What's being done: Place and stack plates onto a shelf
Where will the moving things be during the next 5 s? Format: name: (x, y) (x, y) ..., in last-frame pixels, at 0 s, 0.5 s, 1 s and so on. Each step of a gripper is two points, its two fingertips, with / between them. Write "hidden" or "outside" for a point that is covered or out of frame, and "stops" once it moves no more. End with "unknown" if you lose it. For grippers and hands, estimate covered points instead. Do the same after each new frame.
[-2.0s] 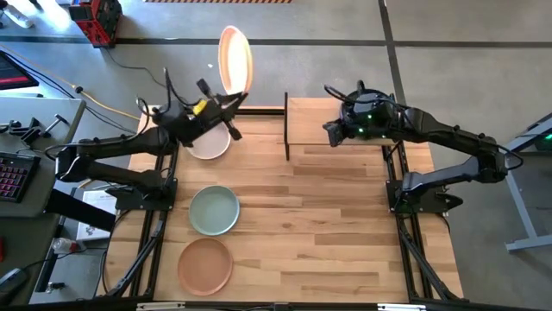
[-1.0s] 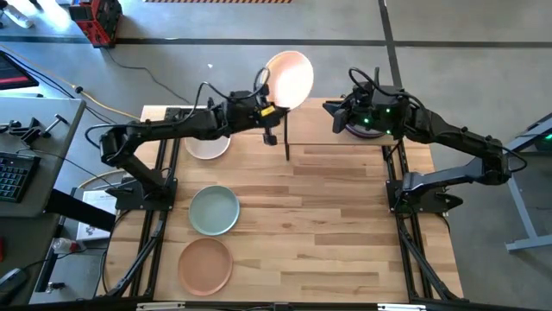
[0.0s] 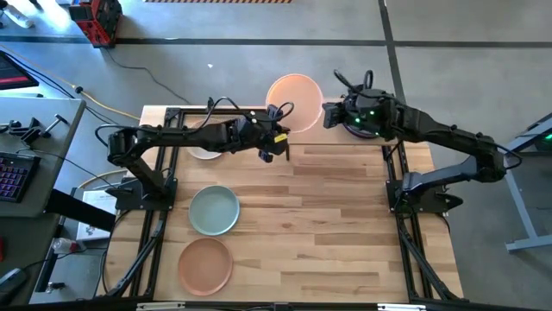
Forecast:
orange plate: (294, 103) (295, 109) (297, 112) (297, 113) (300, 112) (307, 109) (314, 106) (314, 111) (313, 116) stops
robot's left gripper: (290, 131)/(289, 131) (289, 137)/(289, 137) (290, 138)/(290, 139) (290, 138)/(290, 139) (292, 139)/(291, 144) (285, 126)/(286, 133) (282, 130)/(283, 137) stops
robot's right gripper: (324, 104)/(327, 103) (325, 108)/(328, 107) (322, 113)/(326, 113) (324, 114)/(324, 114) (324, 113)/(324, 113) (333, 109)/(333, 109) (340, 103)/(340, 103) (337, 109)/(337, 109) stops

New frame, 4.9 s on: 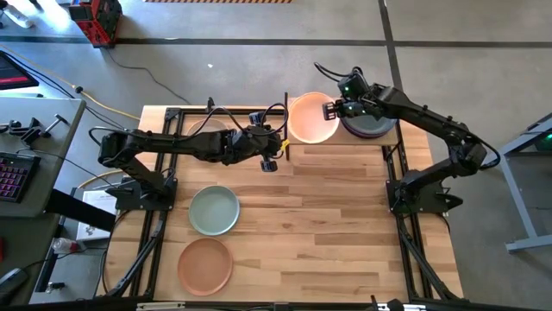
pale pink plate: (207, 138) (207, 138) (207, 138) (207, 138) (207, 138) (207, 138) (206, 139) (206, 141) (223, 133) (252, 121) (270, 121)
robot's left gripper: (281, 132)/(283, 139) (276, 133)/(278, 140) (243, 137)/(246, 144) (222, 147)/(226, 152) (216, 154)/(220, 159) (214, 155)/(218, 159) (214, 157)/(217, 160) (214, 164)/(214, 164) (220, 155)/(220, 155) (242, 143)/(242, 144) (253, 139)/(253, 139)
robot's right gripper: (335, 108)/(335, 108) (334, 107)/(338, 106) (326, 113)/(329, 112) (320, 122)/(323, 120) (320, 122)/(323, 121) (320, 122)/(323, 121) (320, 122)/(323, 121) (319, 122)/(322, 121) (310, 118)/(315, 116) (303, 104)/(307, 101) (305, 112)/(309, 110)

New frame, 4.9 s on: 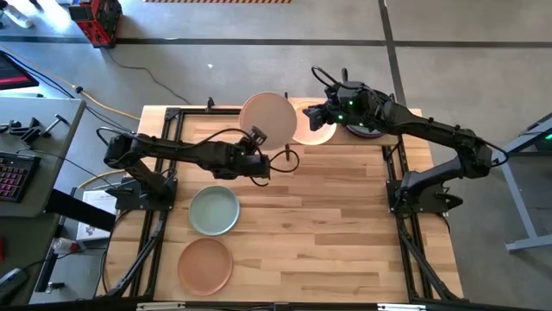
pale pink plate: (268, 121) (277, 119) (282, 119) (284, 121) (285, 120) (298, 105) (311, 112) (312, 117) (311, 118) stops
robot's left gripper: (252, 140)/(252, 140) (261, 137)/(261, 137) (265, 139)/(265, 139) (269, 141)/(268, 142) (271, 138)/(270, 144) (263, 132)/(263, 138) (256, 132)/(257, 137) stops
robot's right gripper: (304, 109)/(309, 107) (304, 118)/(308, 117) (307, 120)/(308, 119) (308, 119)/(308, 119) (310, 116)/(310, 116) (322, 105)/(322, 105) (335, 111)/(335, 111) (335, 115)/(335, 115) (334, 116)/(334, 116) (332, 113)/(336, 113) (325, 112)/(329, 112)

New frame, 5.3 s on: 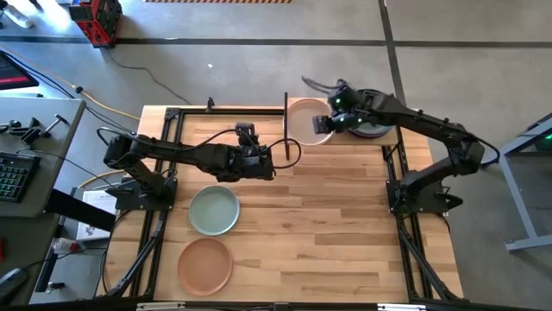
green plate: (214, 210) (214, 210) (214, 210) (214, 210) (214, 210) (214, 210) (214, 210) (214, 210) (217, 210) (233, 193) (250, 172)
robot's left gripper: (258, 136)/(258, 142) (257, 134)/(258, 140) (257, 134)/(258, 140) (240, 150)/(241, 156) (220, 168)/(222, 174) (217, 182)/(218, 187) (216, 184)/(217, 189) (214, 186)/(215, 191) (214, 187)/(214, 188) (227, 169)/(227, 169) (242, 145)/(242, 145)
robot's right gripper: (318, 128)/(322, 128) (321, 137)/(325, 136) (327, 131)/(332, 130) (321, 130)/(326, 129) (312, 126)/(316, 124) (316, 129)/(320, 127) (316, 129)/(320, 128) (316, 129)/(320, 128) (316, 130)/(320, 128) (314, 133)/(318, 130) (306, 136)/(312, 132)

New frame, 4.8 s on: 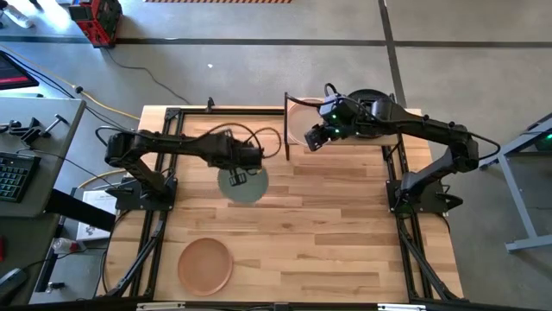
green plate: (243, 180) (257, 163) (268, 155) (272, 154) (274, 153) (278, 154) (291, 139) (306, 117) (313, 113) (313, 116) (312, 121)
robot's left gripper: (235, 156)/(235, 156) (248, 136)/(248, 136) (253, 132)/(253, 132) (258, 132)/(258, 132) (259, 129)/(260, 130) (262, 129)/(264, 133) (256, 124)/(259, 129) (251, 124)/(253, 129) stops
robot's right gripper: (309, 134)/(315, 130) (298, 143)/(304, 138) (290, 146)/(296, 141) (293, 143)/(295, 141) (296, 141)/(296, 141) (297, 140)/(297, 140) (311, 130)/(311, 130) (331, 105)/(331, 105) (336, 105)/(336, 105) (335, 108)/(335, 108) (333, 108)/(336, 107)

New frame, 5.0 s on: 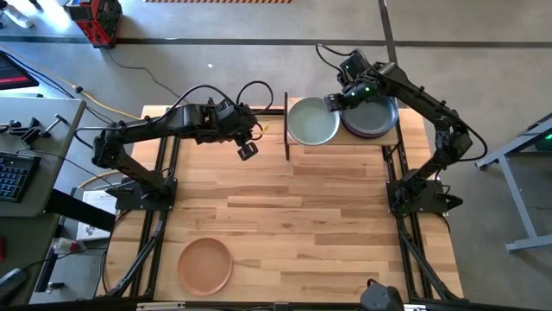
robot's left gripper: (248, 125)/(251, 130) (244, 127)/(246, 132) (244, 127)/(246, 132) (244, 127)/(247, 132) (244, 127)/(247, 132) (244, 127)/(247, 132) (233, 138)/(235, 143) (218, 178)/(219, 183) (200, 209)/(200, 215) (205, 236)/(204, 241) (207, 238)/(207, 243)
robot's right gripper: (333, 108)/(336, 107) (331, 111)/(335, 110) (324, 124)/(328, 122) (323, 128)/(327, 126) (320, 129)/(325, 128) (325, 122)/(330, 121) (323, 120)/(327, 118) (321, 128)/(325, 126) (322, 130)/(327, 126) stops

